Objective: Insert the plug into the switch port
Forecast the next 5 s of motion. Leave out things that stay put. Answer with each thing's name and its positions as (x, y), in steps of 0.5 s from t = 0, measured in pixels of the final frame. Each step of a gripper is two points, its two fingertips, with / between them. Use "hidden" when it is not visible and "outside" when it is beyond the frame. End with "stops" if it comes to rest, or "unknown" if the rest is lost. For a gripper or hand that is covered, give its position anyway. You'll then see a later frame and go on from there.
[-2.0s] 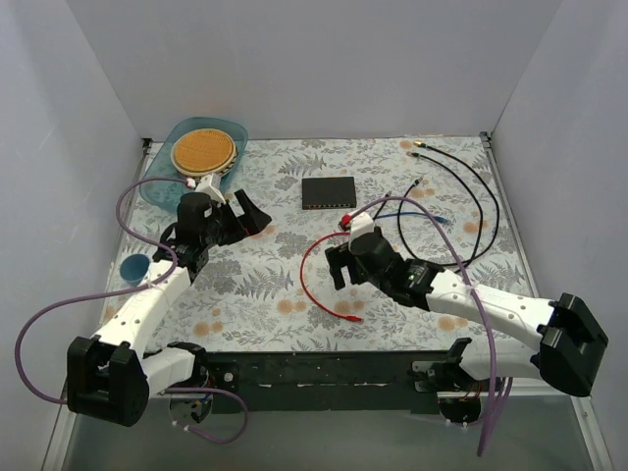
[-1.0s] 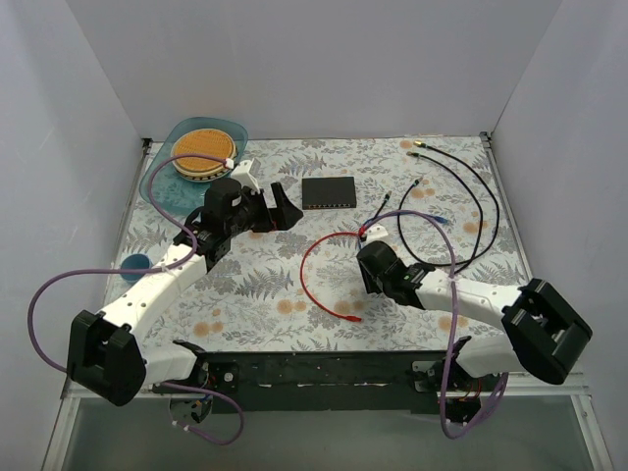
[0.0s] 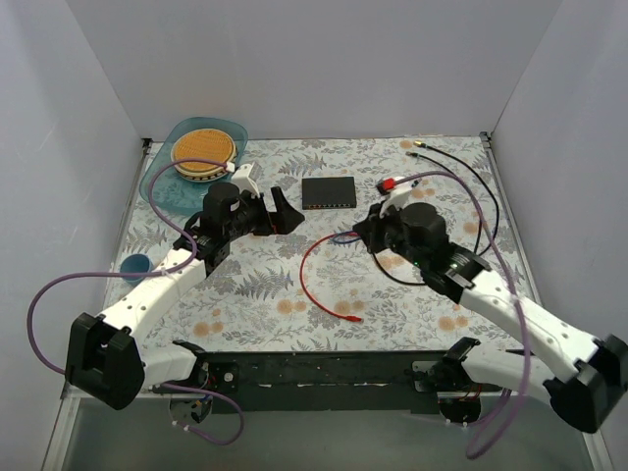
blue ethernet cable: (355, 234) (342, 229) (342, 229) (342, 230) (341, 231) (334, 228) (332, 239) (329, 249) (330, 251) (345, 255) (366, 271)
black cable: (493, 238) (493, 238) (493, 238) (493, 238) (493, 238) (490, 238) (489, 238) (481, 236) (473, 233) stops
robot's left gripper: (276, 217)/(304, 216) (296, 210)/(318, 212) (318, 233)/(340, 232) (321, 253)/(340, 254) (329, 253)/(331, 254) (317, 250)/(319, 250) (322, 263)/(324, 263) (328, 264)/(330, 264) (329, 277)/(331, 277) (309, 285)/(342, 284) (289, 229)/(317, 226)
robot's right gripper: (355, 226)/(355, 226) (368, 220)/(368, 220) (362, 247)/(375, 243) (376, 253)/(391, 252) (367, 257)/(382, 256) (338, 248)/(353, 251) (328, 246)/(336, 251) (317, 227)/(322, 231) (319, 200)/(322, 201) (320, 203)/(320, 203) (330, 238)/(330, 238)

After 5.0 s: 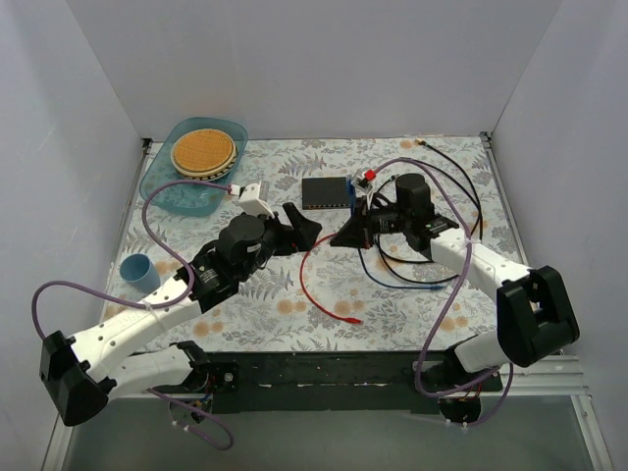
blue ethernet cable: (368, 272) (368, 285) (369, 297) (355, 299) (352, 301) (351, 301) (351, 301) (350, 293) (360, 294) (375, 286) (382, 265)
robot's left gripper: (292, 227)/(320, 224) (331, 219)/(346, 222) (345, 216)/(347, 217) (331, 234)/(333, 234) (314, 231)/(315, 230) (311, 231)/(312, 230) (309, 231)/(311, 230) (306, 229)/(308, 228) (287, 229)/(305, 219) (282, 213)/(313, 204) (288, 202)/(317, 194)
robot's right gripper: (329, 242)/(329, 242) (328, 267)/(328, 267) (329, 276)/(329, 276) (337, 266)/(346, 247) (334, 257)/(351, 240) (318, 249)/(333, 236) (310, 244)/(321, 234) (308, 237)/(308, 237) (319, 237)/(319, 237) (336, 232)/(336, 232) (360, 197)/(360, 197)

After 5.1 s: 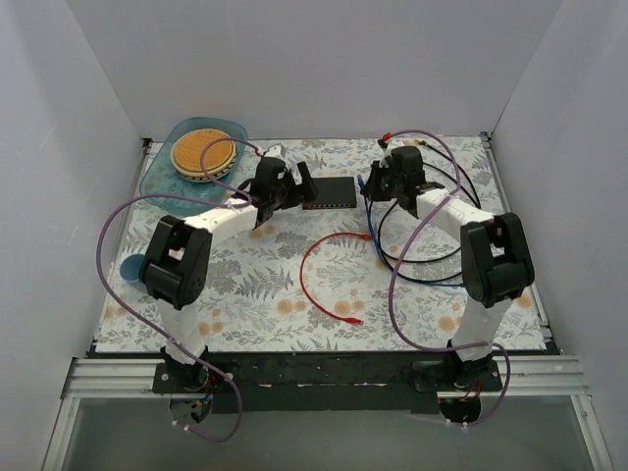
black network switch: (329, 192) (329, 192) (317, 207) (299, 240) (291, 262) (289, 263) (286, 261) (281, 258) stops
blue ethernet cable: (383, 260) (380, 252) (376, 253) (369, 260) (369, 272) (383, 289) (389, 300) (385, 299) (383, 306) (374, 311) (371, 311)
red ethernet cable: (302, 275) (302, 275) (298, 279) (292, 295) (290, 312) stops
robot's left gripper: (289, 199)/(317, 191) (292, 185)/(318, 178) (285, 201)/(310, 193) (268, 256)/(295, 244) (252, 259)/(279, 244) (251, 256)/(279, 242) (257, 250)/(286, 238) (253, 247)/(283, 236) (250, 238)/(279, 229) (259, 244)/(286, 237) (260, 248)/(285, 240)
robot's right gripper: (362, 191)/(362, 191) (358, 186)/(358, 186) (341, 197)/(341, 197) (312, 223)/(312, 223) (308, 232)/(308, 232) (329, 251)/(329, 251) (331, 272)/(331, 272) (322, 265)/(322, 265) (317, 279)/(317, 279) (306, 292)/(306, 292) (302, 289)/(302, 289)

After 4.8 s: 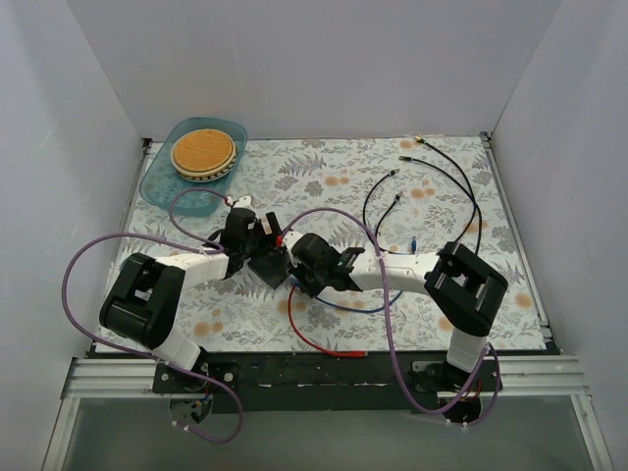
blue ethernet cable: (373, 311) (369, 312) (369, 312) (367, 313) (365, 314) (364, 314) (364, 314) stops
robot's right gripper: (303, 288)/(303, 288) (298, 290)/(298, 290) (298, 289)/(298, 289) (298, 288)/(298, 288) (301, 285)/(301, 285) (298, 289)/(298, 289) (298, 288)/(298, 288) (298, 286)/(298, 286) (296, 286)/(296, 286) (292, 288)/(292, 288) (288, 289)/(288, 289)

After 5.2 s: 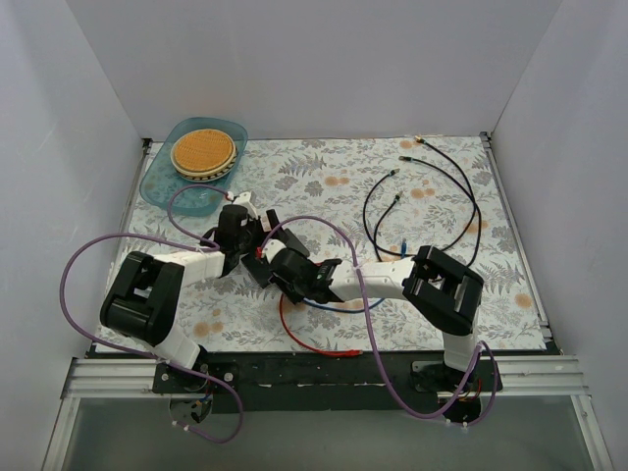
robot's left gripper: (262, 242)/(288, 237) (262, 242)/(288, 237) (262, 243)/(288, 237) (262, 243)/(288, 238) (264, 246)/(289, 240) (265, 246)/(290, 241) (265, 247)/(290, 241) (265, 248)/(289, 243) (265, 249)/(288, 245) (263, 252)/(282, 248) (260, 253)/(277, 248)

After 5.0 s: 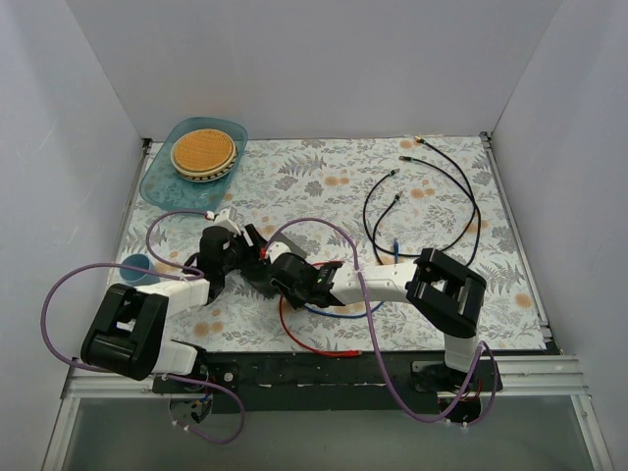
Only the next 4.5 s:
black network switch: (274, 266) (271, 270) (268, 272) (268, 272) (267, 274) (263, 277) stops
robot's left gripper: (260, 253)/(276, 248) (255, 261)/(270, 255) (254, 262)/(269, 256) (254, 263)/(267, 256) (255, 264)/(269, 257) (246, 269)/(272, 257) (244, 272)/(273, 259) (250, 233)/(281, 225) (310, 248)/(337, 255) (319, 261)/(333, 267)
robot's right gripper: (291, 293)/(291, 293) (291, 293)/(291, 293) (291, 293)/(291, 293) (290, 293)/(290, 293) (290, 295)/(290, 295) (287, 296)/(287, 296) (285, 295)/(301, 281) (319, 273)/(343, 261) (361, 263)/(386, 258) (369, 267)/(394, 262)

